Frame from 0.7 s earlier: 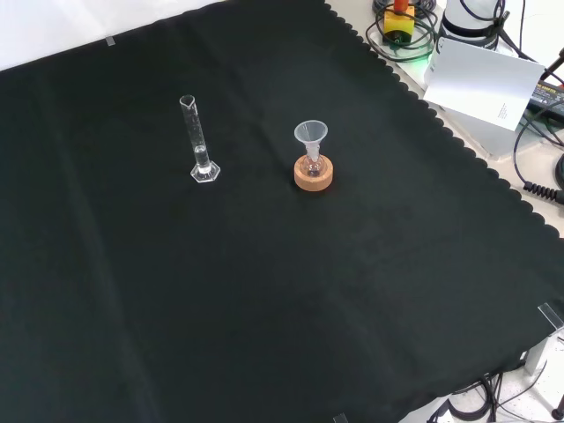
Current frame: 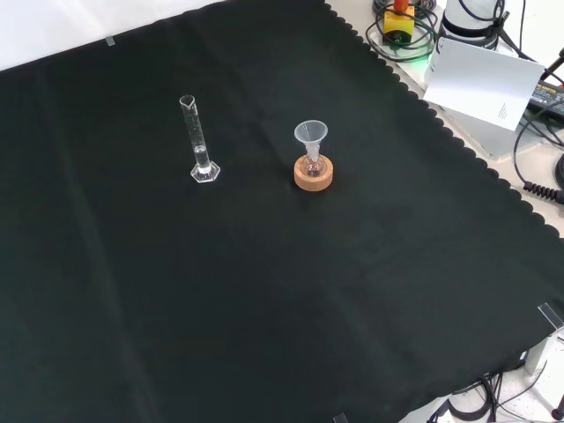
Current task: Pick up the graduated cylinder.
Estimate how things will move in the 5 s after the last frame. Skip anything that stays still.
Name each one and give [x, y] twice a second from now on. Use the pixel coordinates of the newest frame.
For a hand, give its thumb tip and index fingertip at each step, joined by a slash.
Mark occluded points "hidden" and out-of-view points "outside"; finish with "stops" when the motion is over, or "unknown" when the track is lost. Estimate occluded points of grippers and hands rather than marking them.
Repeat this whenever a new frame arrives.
five-fingered robot hand: outside outside outside [242, 53]/[182, 41] [234, 54]/[172, 39] [220, 71]/[157, 54] [210, 92]/[148, 75] [210, 108]/[149, 93] [214, 119]/[156, 110] [215, 126]/[160, 120] [214, 132]/[163, 128]

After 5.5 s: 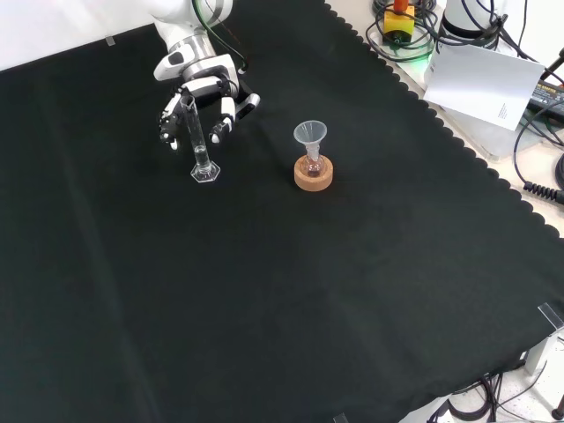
clear glass graduated cylinder: [197, 142] [197, 142] [197, 142] [197, 142] [197, 142] [198, 142] [200, 142] [198, 142] [197, 141] [197, 140] [204, 127]
five-fingered robot hand: [214, 138]/[166, 137] [213, 140]/[167, 139] [213, 140]/[170, 141] [213, 141]/[172, 142] [211, 142]/[176, 145] [210, 144]/[180, 148] [211, 143]/[181, 147] [208, 141]/[177, 145] [207, 141]/[176, 145] [206, 143]/[184, 148] [212, 132]/[192, 136]

